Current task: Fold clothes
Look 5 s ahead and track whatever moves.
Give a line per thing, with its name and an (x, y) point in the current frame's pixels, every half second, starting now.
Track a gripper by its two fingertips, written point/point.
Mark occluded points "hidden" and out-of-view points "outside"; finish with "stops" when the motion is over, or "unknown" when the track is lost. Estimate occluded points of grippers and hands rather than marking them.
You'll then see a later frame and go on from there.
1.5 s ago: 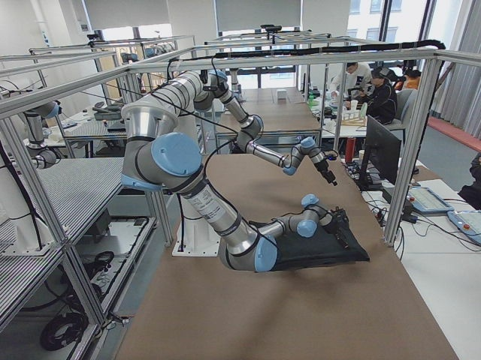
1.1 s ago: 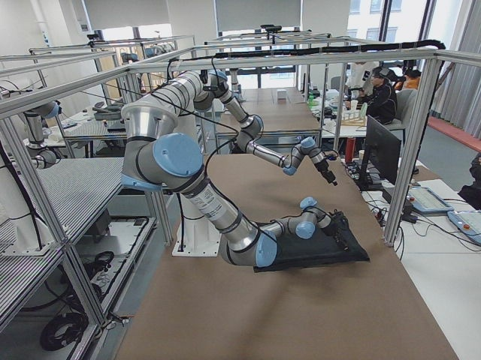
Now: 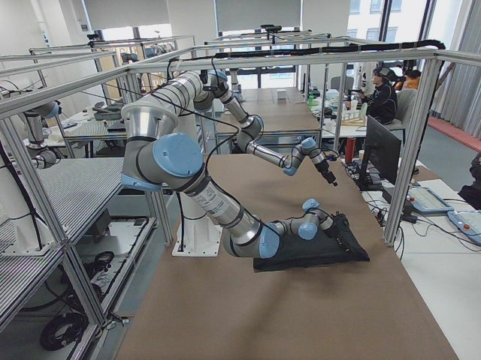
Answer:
right gripper: (348, 253)/(350, 250) (348, 253)/(351, 251) (349, 253)/(351, 251) (350, 253)/(352, 251) (352, 256)/(355, 254) (355, 258)/(357, 256) (355, 256)/(357, 254) (346, 251)/(349, 249) (337, 258)/(340, 257) (335, 264)/(337, 262) (336, 271)/(339, 269)

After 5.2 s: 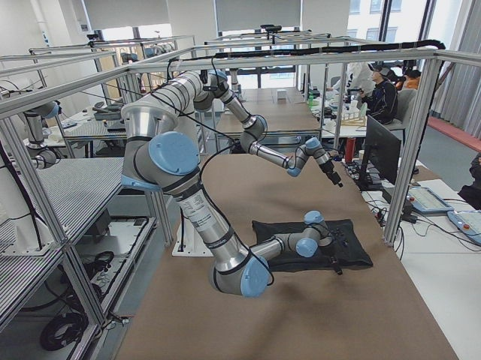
right gripper: (339, 274)/(342, 273) (345, 285)/(349, 282) (332, 267)/(336, 265) (315, 249)/(319, 247) (303, 258)/(307, 256) (293, 262)/(298, 259) (286, 262)/(290, 260) (278, 263)/(282, 260) (269, 269)/(273, 265) (263, 275)/(265, 272) (264, 273)/(266, 271)

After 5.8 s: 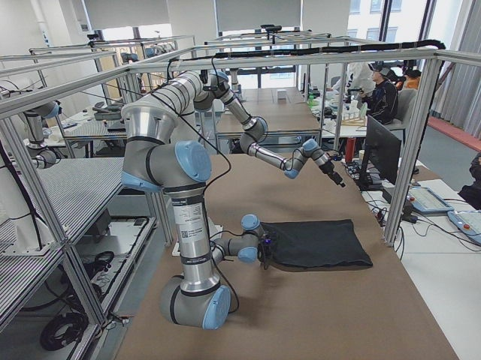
left gripper: (343, 187)/(345, 185) (341, 188)/(343, 186) (330, 192)/(333, 190) (302, 202)/(307, 199) (274, 211)/(280, 209) (259, 219)/(266, 216) (255, 221)/(261, 218) (253, 222)/(258, 220) (251, 222)/(255, 220) (250, 223)/(252, 221) (249, 220)/(250, 218)
right gripper: (265, 269)/(267, 268) (267, 264)/(269, 262) stops

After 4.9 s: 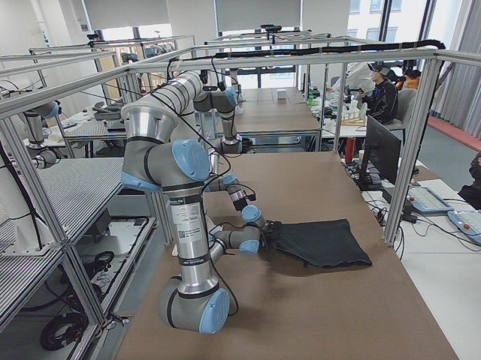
black T-shirt: (310, 242) (305, 243) (297, 247) (297, 250) (303, 251) (306, 251) (309, 251) stops
left gripper: (249, 223)/(250, 221) (250, 212)/(251, 211) (249, 209)/(251, 208) (263, 208)/(265, 206) (285, 207)/(288, 205) (297, 208)/(299, 207) (304, 211)/(307, 209) (311, 206)/(316, 205) (318, 197)/(324, 197) (323, 190)/(329, 191) (323, 189)/(330, 189)
right gripper: (268, 260)/(270, 259) (262, 259)/(264, 258) (248, 256)/(250, 255) (255, 254)/(258, 253) (276, 254)/(278, 252) (289, 254)/(293, 252) (299, 254)/(305, 251) (304, 251)/(310, 249) (304, 247)/(310, 245) (311, 249)/(318, 247) (329, 259)/(334, 257)

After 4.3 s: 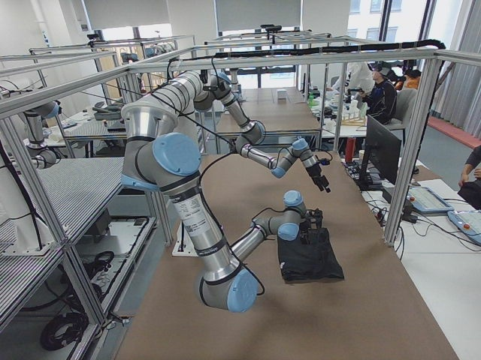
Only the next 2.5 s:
left gripper: (322, 191)/(329, 192) (323, 189)/(330, 190) (323, 188)/(330, 188) (324, 183)/(331, 183) (332, 161)/(336, 159) (336, 149)/(339, 146)
right gripper: (304, 245)/(310, 242) (321, 255)/(326, 252) (338, 264)/(343, 262) (359, 278)/(363, 275) (401, 310)/(407, 302) (422, 326)/(430, 317)

